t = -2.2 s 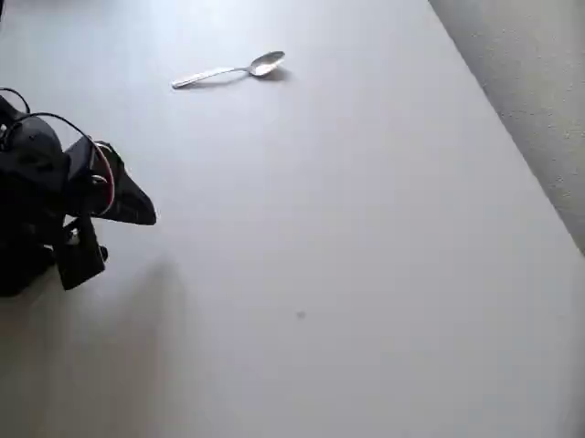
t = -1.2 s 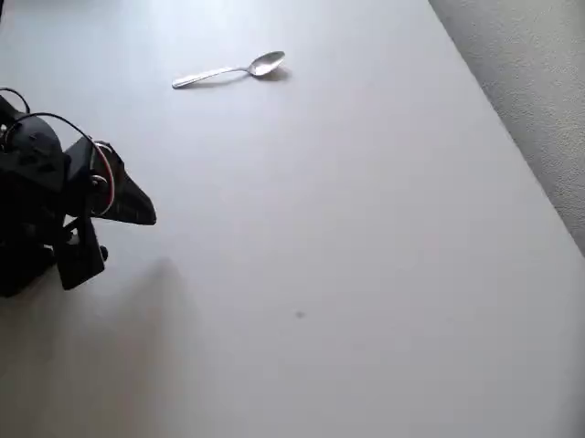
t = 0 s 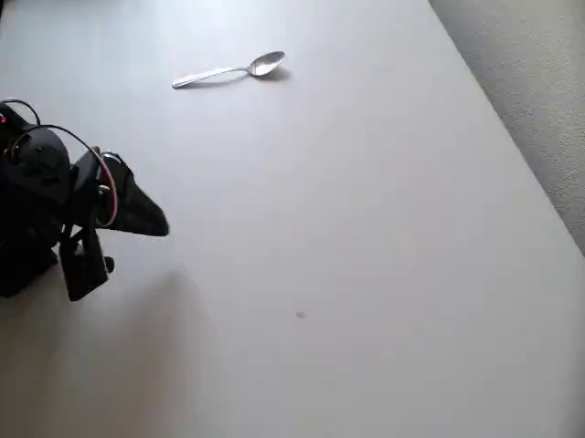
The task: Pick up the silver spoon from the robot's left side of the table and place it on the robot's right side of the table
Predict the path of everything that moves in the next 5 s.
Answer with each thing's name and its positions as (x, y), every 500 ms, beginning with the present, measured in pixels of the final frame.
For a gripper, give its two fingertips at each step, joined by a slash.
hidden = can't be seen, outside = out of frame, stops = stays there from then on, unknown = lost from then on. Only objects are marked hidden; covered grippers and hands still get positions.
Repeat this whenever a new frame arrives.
silver spoon: (232, 70) (232, 70) (232, 70) (232, 70) (232, 70) (232, 70) (231, 74) (230, 74) (229, 74) (239, 37) (206, 50)
black gripper: (166, 235)/(168, 229) (184, 174)/(186, 162) (202, 114)/(205, 96) (220, 74)/(223, 51) (228, 72)/(229, 50) (224, 82)/(226, 62) (226, 85)/(228, 72) (227, 84)/(229, 75) (227, 83)/(229, 75) (238, 47)/(240, 38) (216, 55)/(218, 46)

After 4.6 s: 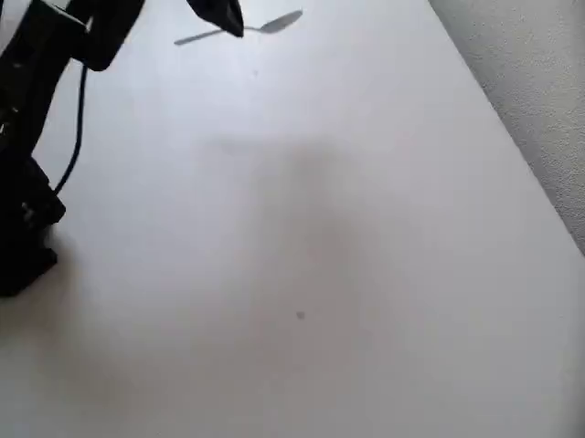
silver spoon: (242, 27) (197, 55) (192, 127) (209, 192) (197, 183) (196, 183) (196, 183) (198, 184) (217, 212) (258, 267) (282, 292)
black gripper: (240, 37)/(243, 29) (210, 60)/(211, 50) (210, 140)/(212, 129) (249, 285)/(254, 275) (251, 250)/(257, 238) (167, 178)/(173, 153) (165, 182)/(167, 154) (186, 198)/(187, 177) (212, 224)/(213, 211) (254, 276)/(255, 264) (272, 305)/(273, 284)

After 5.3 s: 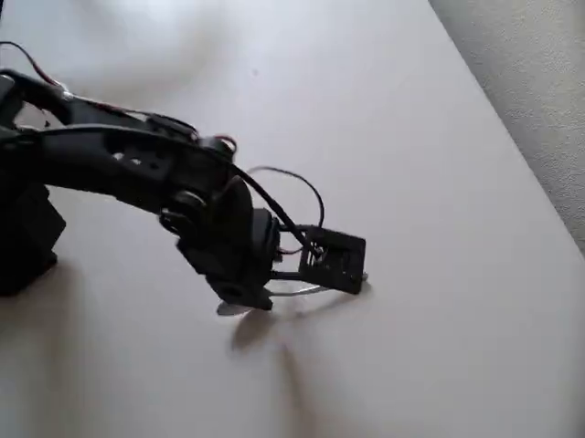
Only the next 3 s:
silver spoon: (287, 294) (286, 284) (285, 275) stops
black gripper: (271, 308)/(271, 278) (209, 250)/(209, 229) (148, 191)/(147, 180) (141, 196)/(140, 189) (146, 218)/(147, 212) (149, 228)/(150, 221) (149, 228)/(151, 222)

